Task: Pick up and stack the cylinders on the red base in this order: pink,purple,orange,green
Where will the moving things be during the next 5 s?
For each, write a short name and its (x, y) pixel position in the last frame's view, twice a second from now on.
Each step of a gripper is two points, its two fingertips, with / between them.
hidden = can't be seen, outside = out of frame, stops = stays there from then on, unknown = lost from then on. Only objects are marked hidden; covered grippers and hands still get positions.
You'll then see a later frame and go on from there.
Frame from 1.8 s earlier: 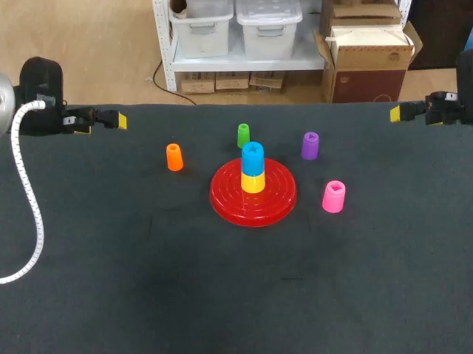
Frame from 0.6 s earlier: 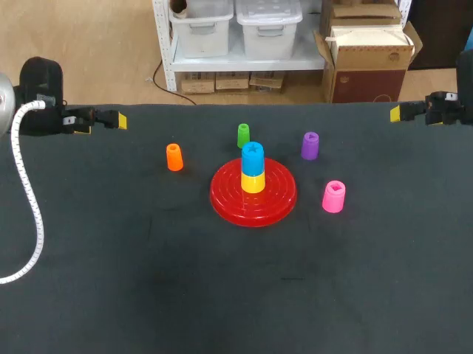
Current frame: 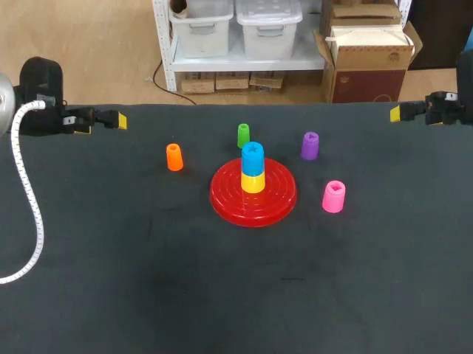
robot's left gripper: (89, 128)/(123, 124) (96, 119)/(129, 118) (97, 123)/(120, 141) (107, 129)/(115, 160) (110, 126)/(121, 156) stops
robot's right gripper: (393, 117)/(427, 120) (393, 117)/(427, 120) (393, 117)/(427, 120) (393, 117)/(427, 120) (393, 117)/(427, 120) (393, 117)/(427, 120) (393, 117)/(427, 120) (360, 165)/(393, 158) (350, 186)/(383, 168) (333, 192)/(364, 174) (327, 195)/(359, 175)

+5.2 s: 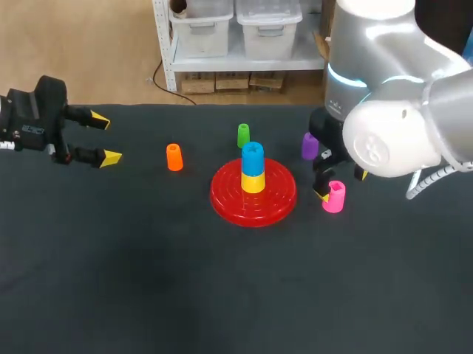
pink cylinder: (334, 197) (334, 197) (336, 184) (314, 138) (293, 128) (272, 128) (260, 133) (257, 135) (255, 137) stops
robot's right gripper: (326, 199)/(358, 178) (330, 195)/(349, 182) (332, 179)/(345, 171) (314, 130)/(323, 118) (281, 126)/(287, 113) (271, 125)/(276, 113) (260, 131)/(263, 119) (254, 136)/(257, 123) (255, 143)/(258, 130) (249, 138)/(254, 123) (270, 114)/(290, 89)

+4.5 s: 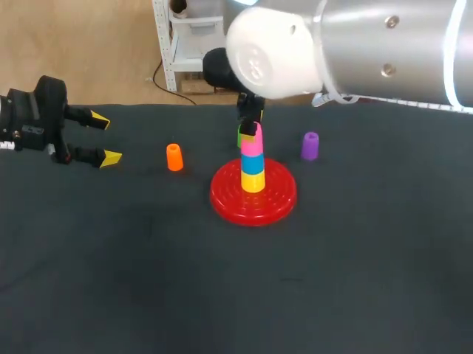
purple cylinder: (310, 146) (310, 146) (310, 146) (310, 146) (310, 146) (310, 145) (312, 104) (271, 83) (263, 114) (252, 119) (253, 118)
robot's right gripper: (249, 138)/(254, 123) (270, 114)/(290, 89) (311, 131)/(335, 110) (307, 142)/(331, 122) (302, 145)/(323, 127) (307, 146)/(320, 135) (310, 98)/(317, 89) (271, 78)/(273, 66) (263, 109)/(264, 97) (252, 115)/(253, 104) (254, 112)/(255, 102)

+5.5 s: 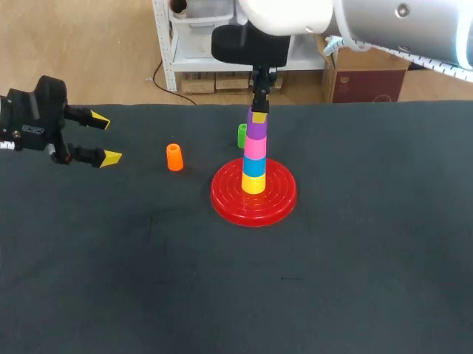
orange cylinder: (174, 157) (174, 157) (174, 157) (174, 157) (174, 157) (174, 157) (174, 157) (174, 157) (174, 157) (174, 158) (180, 147)
robot's right gripper: (258, 120)/(259, 110) (254, 105)/(255, 78) (220, 122)/(217, 93) (194, 139)/(190, 111) (189, 140)/(187, 112) (192, 146)/(192, 120) (173, 165)/(173, 136) (170, 160)/(168, 130) (168, 162)/(166, 138) (173, 162)/(172, 145) (170, 143)/(170, 134)

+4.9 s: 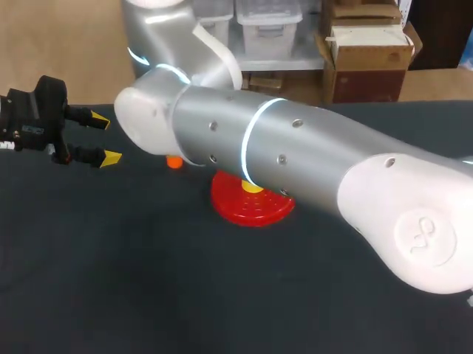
orange cylinder: (174, 155) (203, 117) (235, 86) (251, 93) (254, 96) (255, 94) (254, 96) (251, 101) stops
robot's right gripper: (171, 152)/(171, 143) (188, 104)/(186, 94) (234, 78)/(233, 70) (251, 85)/(250, 78) (254, 89)/(254, 83) (255, 87)/(255, 80) (252, 89)/(251, 82) (251, 95)/(251, 88) (252, 102)/(254, 94) (246, 93)/(249, 85) (249, 98)/(252, 89)

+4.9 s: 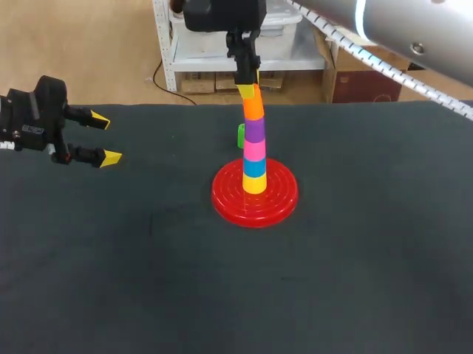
robot's right gripper: (249, 96)/(252, 88) (251, 102)/(256, 93) (252, 99)/(258, 88) (254, 105)/(259, 95) (250, 100)/(254, 90) (209, 100)/(218, 70) (218, 133)/(237, 109) (228, 136)/(250, 113) (229, 131)/(249, 109) (229, 133)/(250, 112) (230, 138)/(250, 117)

